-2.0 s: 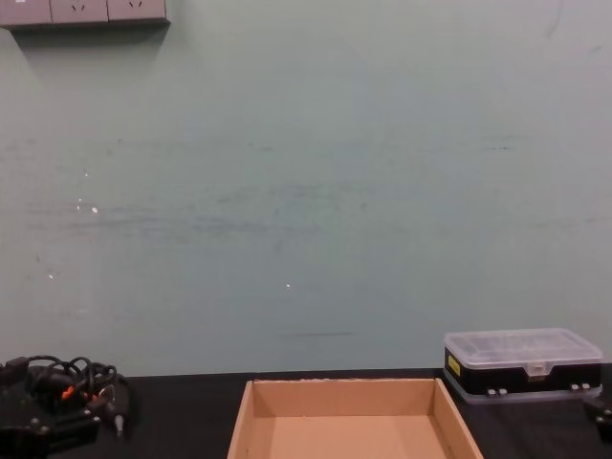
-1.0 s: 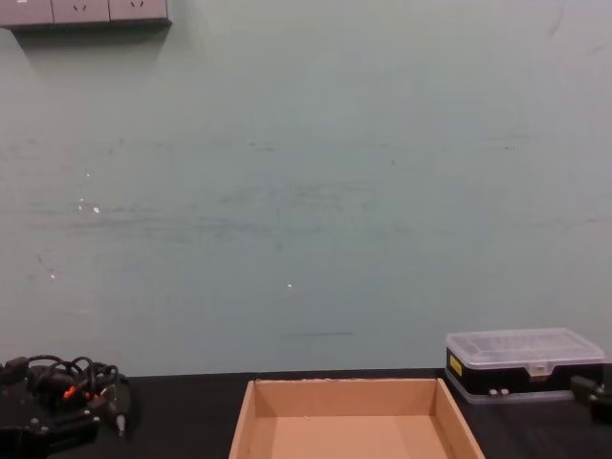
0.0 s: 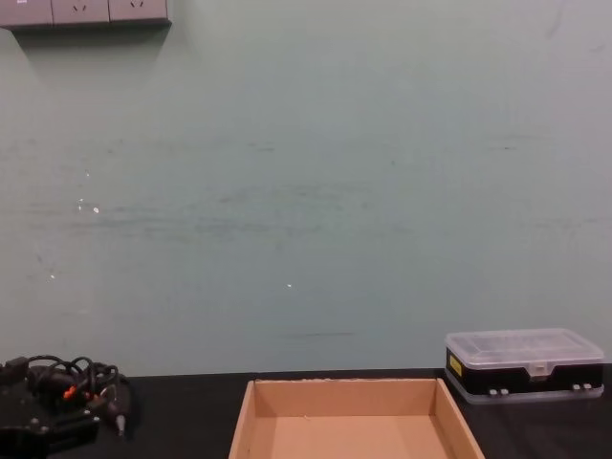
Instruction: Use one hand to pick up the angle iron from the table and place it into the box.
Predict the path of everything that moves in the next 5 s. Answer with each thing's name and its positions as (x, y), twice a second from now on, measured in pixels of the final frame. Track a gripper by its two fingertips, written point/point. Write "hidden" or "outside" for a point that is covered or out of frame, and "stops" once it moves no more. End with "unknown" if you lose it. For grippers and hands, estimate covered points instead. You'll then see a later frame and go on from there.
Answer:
grey metal angle bracket: hidden hidden hidden hidden hidden hidden (454, 455) (444, 376) (413, 375) (379, 400) (351, 424)
robot's right gripper: outside outside outside outside outside outside outside (434, 394)/(446, 369) (382, 368)/(401, 351) (342, 407)/(363, 391) (328, 438)/(349, 421)

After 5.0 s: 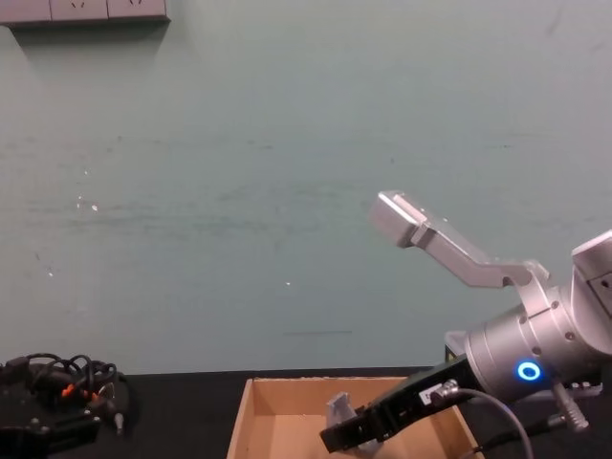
grey metal angle bracket: (351, 426) (350, 438) (349, 446) stops
robot's right gripper: (328, 439)/(349, 422) (329, 445)/(351, 427) (321, 450)/(357, 420) (317, 453)/(361, 416) (312, 381)/(352, 346) outside outside outside outside outside outside

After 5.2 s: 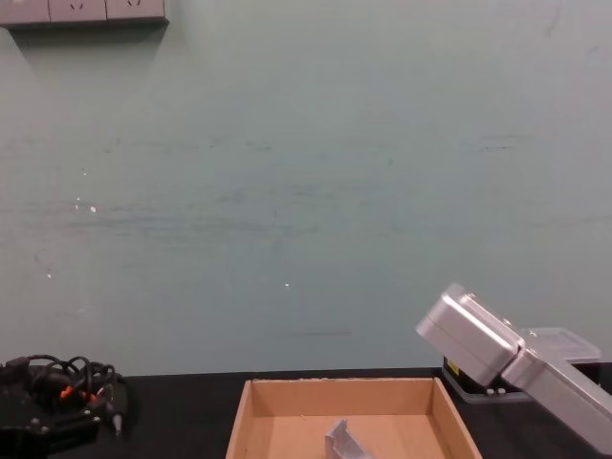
grey metal angle bracket: hidden hidden hidden (341, 421) (346, 339) (365, 342) (385, 380) (391, 405) (390, 429) stops
robot's right gripper: outside outside outside (329, 443)/(346, 417) (332, 311)/(351, 297) (352, 354)/(372, 339) (373, 395)/(392, 380) (374, 397)/(394, 382) (364, 404)/(401, 375) (362, 406)/(405, 372) (338, 339)/(382, 310)

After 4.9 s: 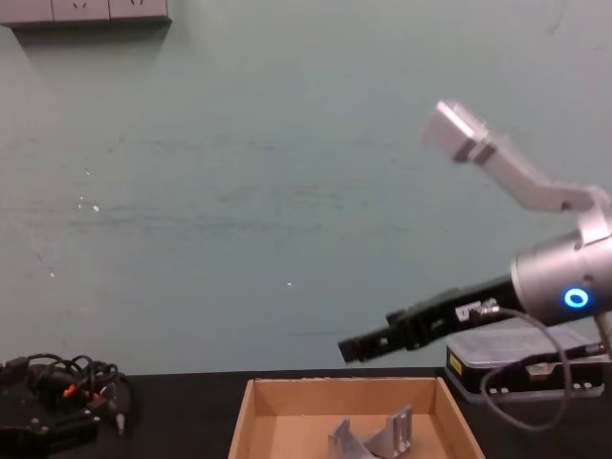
robot's right gripper: (346, 354)/(390, 325) (315, 332)/(355, 296) outside/(304, 406) outside outside outside outside outside outside outside (207, 418)/(226, 386)

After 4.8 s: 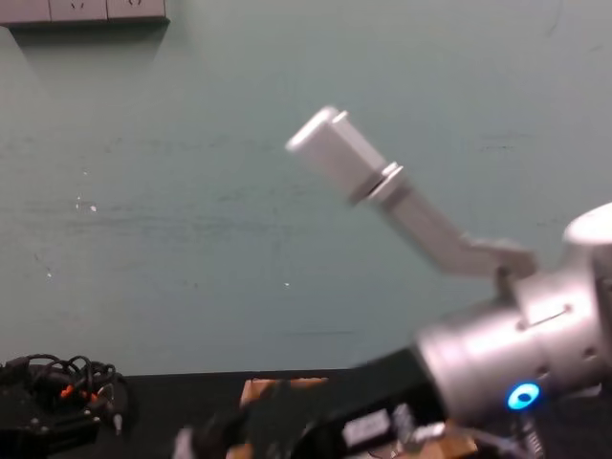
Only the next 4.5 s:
grey metal angle bracket: (188, 456) (331, 368) (380, 382) (398, 416) (414, 447) (413, 455) hidden hidden hidden (405, 456)
robot's right gripper: outside (291, 363)/(313, 344) (346, 378)/(369, 361) (375, 425)/(396, 406) (381, 452)/(402, 432) outside/(406, 442) outside/(411, 436) (358, 436)/(403, 396) (403, 360)/(455, 325) (488, 378)/(548, 345)

